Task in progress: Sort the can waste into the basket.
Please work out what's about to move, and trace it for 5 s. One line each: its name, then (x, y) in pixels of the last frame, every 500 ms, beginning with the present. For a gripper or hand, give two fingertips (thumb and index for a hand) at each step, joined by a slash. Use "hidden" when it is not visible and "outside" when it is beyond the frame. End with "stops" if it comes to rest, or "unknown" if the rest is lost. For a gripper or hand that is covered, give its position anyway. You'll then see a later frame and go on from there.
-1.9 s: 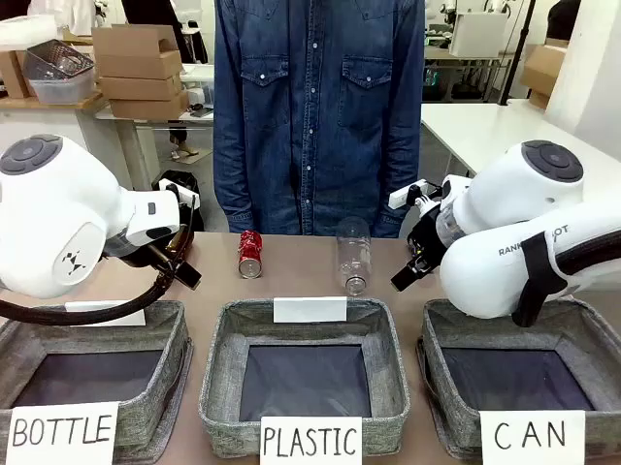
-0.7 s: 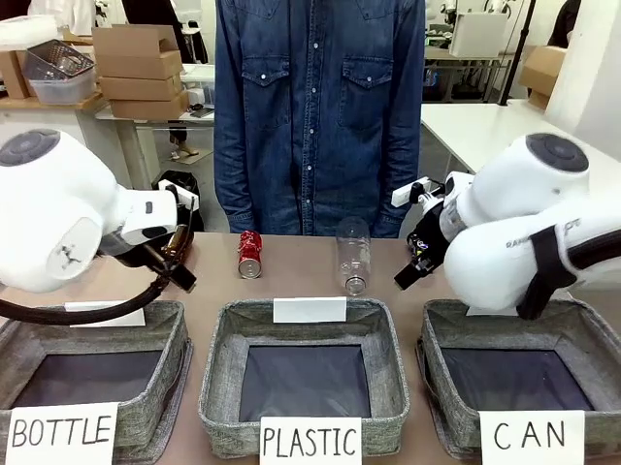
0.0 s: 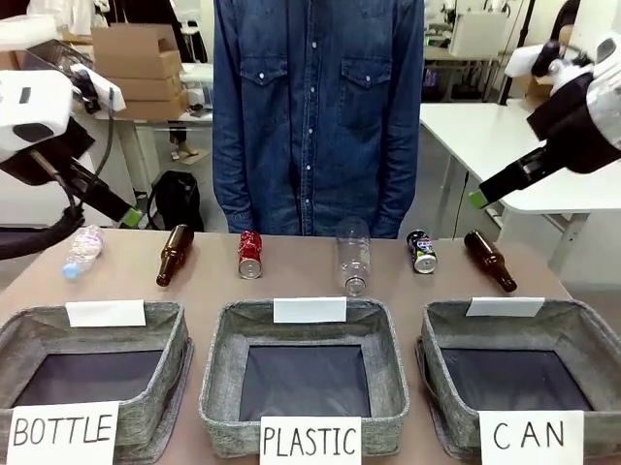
large clear plastic bottle: (353, 255) (353, 255) (353, 255) (353, 255) (353, 255) (353, 255) (346, 225) (324, 112) (305, 177) (293, 340) (298, 376)
hand on the right: outside outside outside outside (360, 204)/(366, 219) (335, 238)/(353, 250) (335, 194)/(362, 234) (344, 95)/(310, 134) (323, 148)/(317, 214) (264, 315)/(282, 344) (269, 324)/(292, 351)
robot's left gripper: (136, 221)/(105, 193) (89, 213)/(103, 211) (15, 146)/(49, 187) (10, 147)/(47, 188) stops
robot's right gripper: (515, 181)/(474, 199) (538, 207)/(524, 183) outside outside (602, 217)/(594, 164) (514, 227)/(488, 198) outside (570, 209)/(556, 167) outside (565, 215)/(549, 175) outside

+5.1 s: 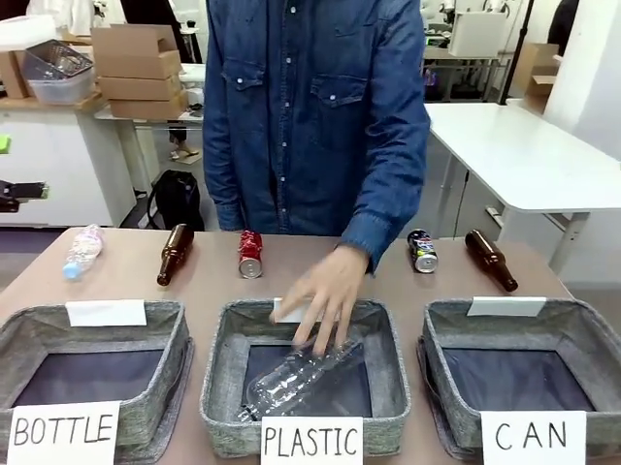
small plastic bottle with blue cap: (83, 251) (83, 251) (83, 251) (83, 251) (83, 251) (83, 251) (83, 251) (156, 201) (228, 152) (286, 109) (284, 115)
crushed black soda can: (421, 251) (421, 251) (421, 251) (421, 251) (421, 251) (421, 251) (421, 251) (455, 251) (488, 250) (528, 260) (578, 302)
hand on the left: outside outside outside outside outside outside (203, 194)/(194, 201) (227, 160)/(233, 175) (251, 125)/(272, 149) (269, 96)/(305, 123) (264, 104)/(299, 126)
hand on the right: (274, 318)/(297, 346) (330, 219)/(339, 227) (338, 226)/(346, 234) (345, 233)/(352, 240) (348, 236)/(355, 244) outside outside outside outside outside outside
robot's right gripper: outside/(619, 171) (520, 226)/(492, 197) (452, 255)/(418, 242) (446, 255)/(412, 244) (437, 253)/(404, 246) (429, 257)/(405, 254) (424, 258)/(410, 256) (424, 258)/(411, 256) (438, 246)/(425, 243) (532, 271)/(524, 266) (575, 315)/(579, 311)

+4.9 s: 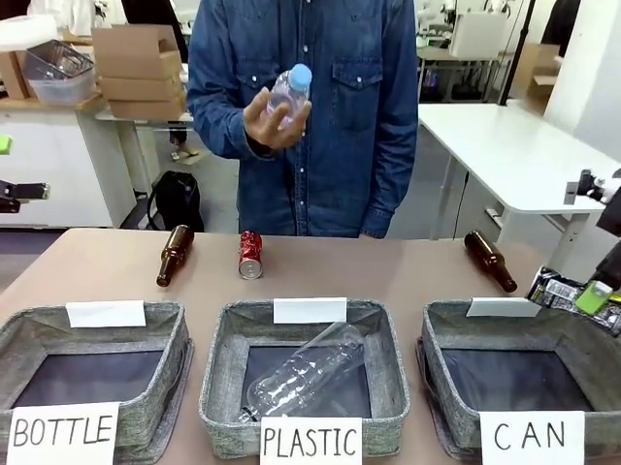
small plastic bottle with blue cap: (288, 97) (268, 188) (243, 336) (252, 375) stops
crushed black soda can: (579, 300) (574, 310) (528, 386) (521, 382) stops
hand on the left: (266, 91)/(309, 105) (256, 155)/(262, 213) (272, 307)/(253, 327) (286, 317)/(270, 351) (275, 202)/(269, 212) (255, 230)/(246, 235) outside outside outside outside outside
hand on the right: outside outside outside outside outside outside outside outside (368, 233)/(375, 238) (405, 242)/(422, 245) (466, 256)/(501, 257)
robot's left gripper: (9, 148)/(46, 188) (9, 148)/(46, 188) (9, 148)/(46, 188) (9, 148)/(46, 188) (9, 148)/(46, 188) (9, 148)/(46, 188) (9, 148)/(46, 188) (9, 148)/(46, 188) (62, 170)/(67, 191) (158, 213)/(135, 213) (177, 203)/(151, 204)
robot's right gripper: (577, 314)/(581, 310) (579, 307)/(587, 298) (581, 306)/(590, 296) (562, 286)/(569, 264) (548, 202)/(561, 143) (541, 207)/(552, 147) stops

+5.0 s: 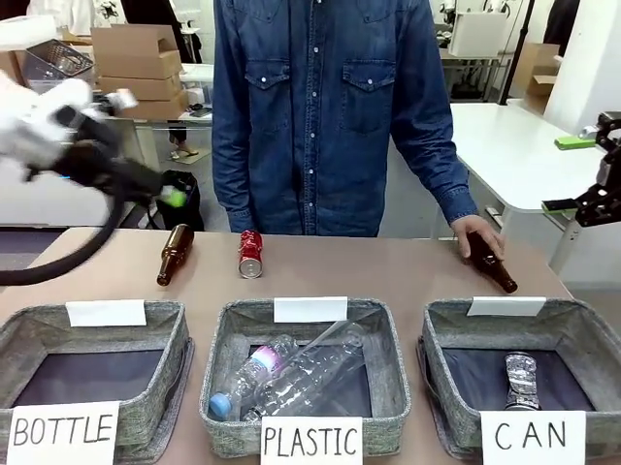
brown glass bottle: (489, 259) (355, 175) (317, 96) (311, 99) (288, 82) (175, 118) (72, 371) (61, 375) stops
hand on the left: outside outside (263, 232)/(253, 239) (298, 84)/(307, 124) (299, 97)/(317, 125) (202, 112)/(197, 158) (94, 352)/(49, 385) (91, 363)/(27, 391) (185, 280)/(156, 298) outside outside
hand on the right: (466, 256)/(501, 257) (351, 157)/(341, 193) (332, 93)/(298, 108) (328, 95)/(293, 113) (341, 133)/(311, 167) (367, 234)/(376, 237) (370, 233)/(377, 236) (371, 235)/(378, 237) outside outside outside
robot's left gripper: (177, 203)/(151, 204) (254, 198)/(224, 200) (106, 161)/(88, 182) (77, 179)/(63, 204) (133, 190)/(119, 211) outside outside outside outside (90, 179)/(70, 201) (235, 239)/(200, 240)

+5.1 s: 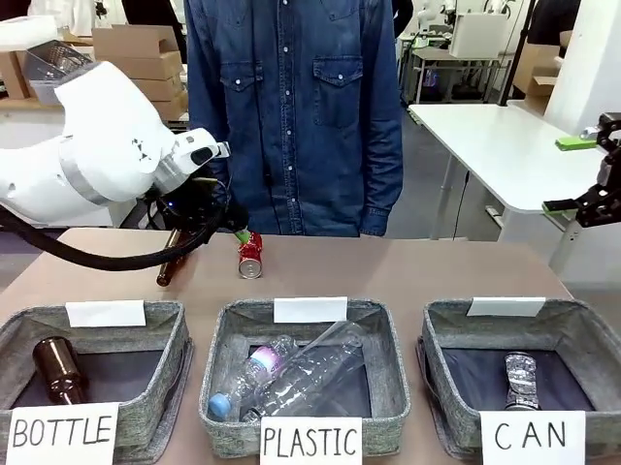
brown glass bottle: (175, 253) (175, 253) (175, 253) (188, 234) (252, 141) (278, 92) (233, 163) (160, 295) (115, 374) (105, 372) (104, 373)
hand on the left: outside outside outside (203, 226)/(184, 233) (251, 131)/(270, 146) (265, 85)/(304, 95) (227, 156)/(258, 165) (170, 281)/(182, 302) (152, 333)/(148, 356) (205, 235)/(192, 239) (236, 231)/(228, 236)
robot's left gripper: (243, 240)/(207, 239) (260, 244)/(225, 244) (280, 254)/(245, 258) (273, 227)/(241, 224) (82, 260)/(99, 253) (10, 209)/outside (28, 190)/(11, 227) outside outside (15, 205)/outside (21, 205)/outside

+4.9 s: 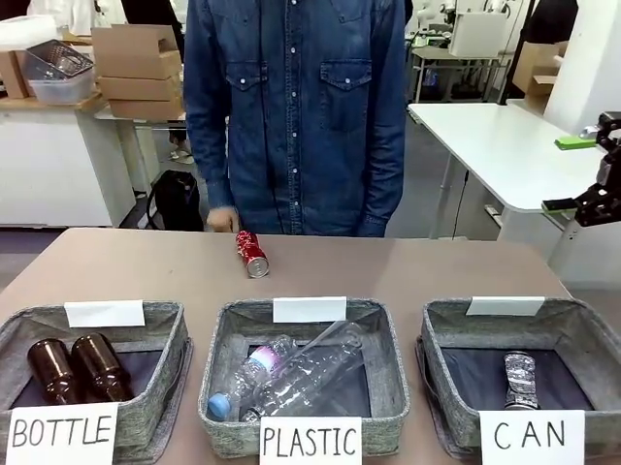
crushed red soda can: (252, 254) (252, 254) (252, 254) (252, 254) (252, 254) (252, 254) (250, 254) (248, 245) (236, 232) (180, 256) (134, 285)
robot's left gripper: outside (190, 210)/(159, 230) (270, 237)/(236, 248) (266, 237)/(230, 245) (263, 251)/(227, 258) (267, 257)/(240, 261) (258, 258)/(245, 260) (255, 259)/(247, 260) (247, 252)/(247, 252) (200, 269)/(200, 269) (157, 310)/(157, 310)

